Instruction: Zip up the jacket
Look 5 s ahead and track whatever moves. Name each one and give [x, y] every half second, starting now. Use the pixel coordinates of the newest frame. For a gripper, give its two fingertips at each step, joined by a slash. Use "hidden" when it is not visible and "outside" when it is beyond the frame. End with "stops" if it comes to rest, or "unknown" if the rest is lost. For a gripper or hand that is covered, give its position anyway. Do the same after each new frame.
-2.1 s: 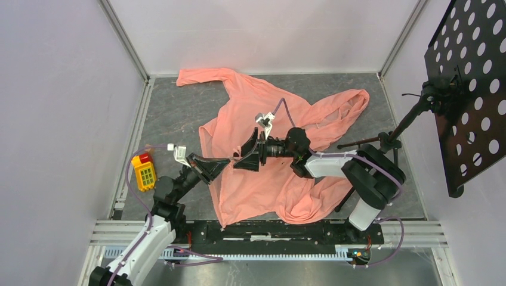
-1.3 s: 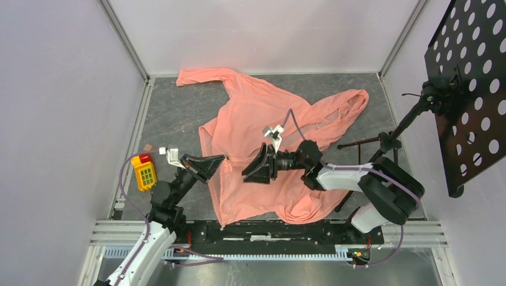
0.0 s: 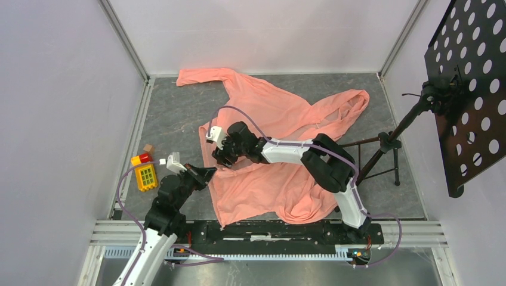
robot's left gripper: [215, 168]/[215, 168] [215, 168]/[215, 168] [215, 168]/[215, 168] [219, 164]/[219, 164] [219, 157]/[219, 157] [220, 156]/[220, 156] [223, 158]/[223, 158] stops
robot's right gripper: [218, 162]/[222, 150] [219, 155]/[220, 153] [221, 140]/[221, 140] [221, 149]/[221, 148] [230, 146]/[230, 146] [236, 151]/[236, 151] [236, 153]/[236, 153] [233, 154]/[233, 154] [237, 140]/[237, 140] [239, 153]/[239, 153] [238, 154]/[238, 154]

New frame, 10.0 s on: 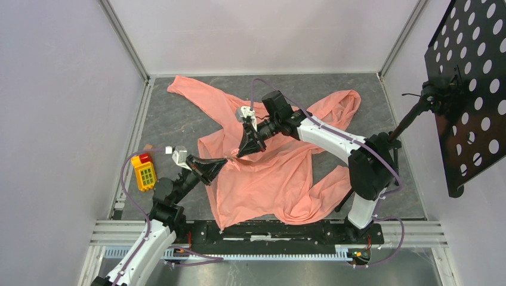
robot's left gripper: [226, 158]/[226, 158] [226, 158]/[226, 158] [227, 158]/[227, 158] [227, 159]/[227, 159] [227, 159]/[227, 159] [228, 159]/[228, 159] [224, 157]/[227, 160] [213, 162]/[221, 160] [216, 158]/[226, 155] [224, 151]/[230, 152] [225, 152]/[228, 152]
robot's right gripper: [237, 155]/[237, 155] [235, 157]/[235, 157] [234, 157]/[234, 157] [233, 155]/[233, 155] [232, 153]/[232, 153] [226, 153]/[226, 153] stops

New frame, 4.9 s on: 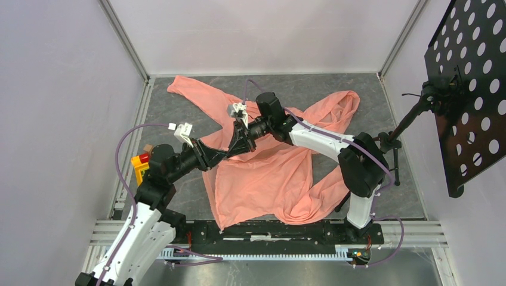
robot's left gripper: [225, 152]/[227, 152] [224, 154]/[228, 154] [225, 154]/[225, 154] [225, 157]/[225, 157] [230, 160]/[230, 160] [230, 158]/[230, 158] [231, 157]/[231, 157] [230, 157]/[230, 157] [229, 158]/[229, 158] [227, 158]/[227, 158] [212, 159]/[212, 159]
robot's right gripper: [226, 156]/[226, 156] [226, 156]/[226, 156] [226, 155]/[226, 155] [232, 157]/[236, 140] [254, 171]/[260, 157] [246, 169]/[247, 162] [239, 168]/[240, 159] [238, 166]/[238, 163] [239, 166]/[239, 163] [239, 163]/[239, 163] [254, 156]/[254, 156]

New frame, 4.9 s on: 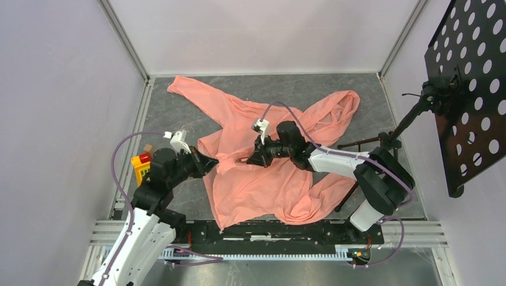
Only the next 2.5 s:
robot's left gripper: [217, 160]/[217, 160] [201, 157]/[201, 157] [198, 161]/[198, 161] [190, 153]/[202, 145] [184, 131]/[200, 139] [178, 130]/[195, 151]
robot's right gripper: [247, 160]/[247, 160] [303, 135]/[303, 135] [325, 123]/[325, 123] [290, 137]/[308, 122] [305, 152]/[323, 129] [328, 149]/[353, 129]

